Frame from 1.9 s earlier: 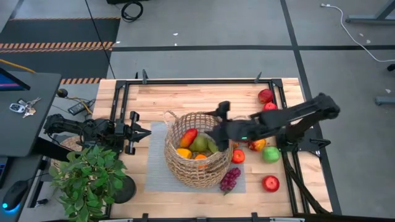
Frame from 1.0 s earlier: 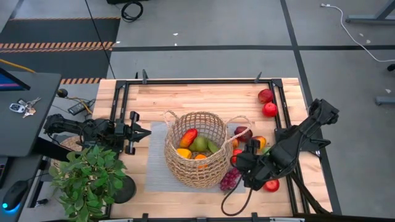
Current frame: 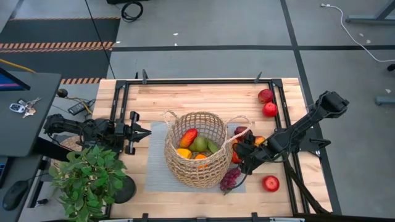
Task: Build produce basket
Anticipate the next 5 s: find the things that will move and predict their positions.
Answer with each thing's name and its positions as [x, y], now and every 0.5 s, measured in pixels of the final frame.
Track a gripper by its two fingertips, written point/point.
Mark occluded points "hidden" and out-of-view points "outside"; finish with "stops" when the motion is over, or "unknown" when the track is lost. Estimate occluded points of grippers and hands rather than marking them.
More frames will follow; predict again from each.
red-orange apple: [238, 156] [238, 156] [241, 157] [228, 178] [225, 141] [222, 123] [217, 119] [211, 115] [206, 119] [202, 134] [202, 136]
robot's right gripper: [235, 162]/[237, 148] [235, 162]/[237, 148] [241, 165]/[243, 151] [231, 185]/[224, 170] [222, 144]/[225, 122] [221, 127]/[226, 113] [217, 129]/[220, 118] [209, 117]/[219, 100] [200, 127]/[206, 110] [200, 143]/[200, 130] [199, 143]/[201, 130]

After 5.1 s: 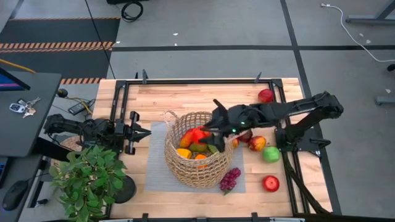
red-orange apple: [202, 136] [199, 133] [197, 143] [196, 150] stops
robot's right gripper: [199, 140]/[201, 128] [193, 141]/[198, 129] [195, 154]/[195, 141] [195, 155]/[197, 140] [196, 141]/[198, 124] [221, 160]/[223, 140] [244, 169]/[248, 151] [266, 181]/[272, 165] [276, 192]/[283, 176] [279, 193]/[285, 178] [267, 188]/[273, 174]

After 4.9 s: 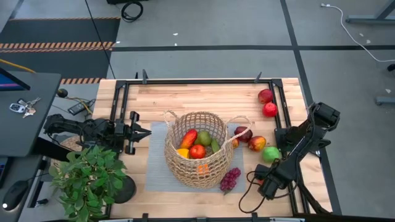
red pomegranate: [266, 181] [264, 180] [263, 181] [249, 190] [232, 183] [222, 159] [211, 136] [212, 134] [204, 125] [200, 129] [196, 133]
robot's right gripper: [269, 190]/[275, 175] [265, 187]/[270, 174] [264, 188]/[267, 176] [250, 202]/[250, 186] [230, 193]/[228, 175] [214, 158]/[210, 143] [211, 134]/[206, 125] [212, 131]/[208, 122] [200, 132]/[203, 116] [195, 129]/[203, 122] [190, 143]/[196, 136]

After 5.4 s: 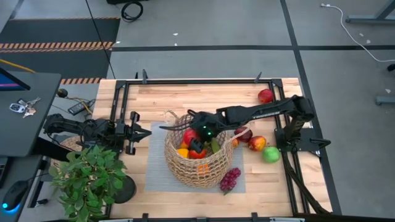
red pomegranate: [193, 137] [192, 140] [190, 142] [185, 143] [179, 141] stops
robot's right gripper: [189, 149]/[195, 141] [191, 154]/[193, 141] [192, 152]/[194, 139] [190, 151]/[193, 136] [190, 136]/[195, 119] [216, 147]/[220, 129] [229, 169]/[230, 150] [246, 164]/[249, 146] [261, 157]/[268, 143] [258, 152]/[264, 138] [256, 151]/[258, 136]

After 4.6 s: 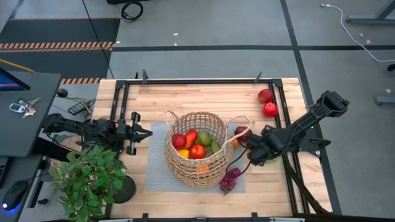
red-yellow apple: hidden hidden hidden hidden [232, 184] [216, 172] [205, 134] [205, 119] [206, 127] [203, 121] [201, 124]
robot's right gripper: [256, 153]/[261, 139] [256, 150]/[257, 136] [256, 150]/[256, 137] [250, 168]/[252, 154] [239, 191]/[237, 176] [219, 192]/[210, 173] [198, 140]/[202, 120] [201, 127]/[204, 109] [206, 133]/[203, 120] [200, 130]/[205, 112] [194, 134]/[200, 125]

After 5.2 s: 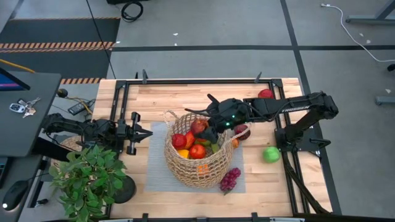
red-yellow apple: [200, 128] [199, 138] [192, 141] [193, 144] [195, 136] [198, 138] [199, 140] stops
robot's right gripper: [195, 136]/[200, 127] [195, 146]/[200, 135] [186, 152]/[191, 139] [189, 154]/[193, 141] [187, 143]/[196, 136] [196, 143]/[206, 135] [194, 144]/[204, 134] [190, 138]/[199, 129] [207, 135]/[212, 119] [236, 125]/[245, 109] [246, 146]/[253, 130]

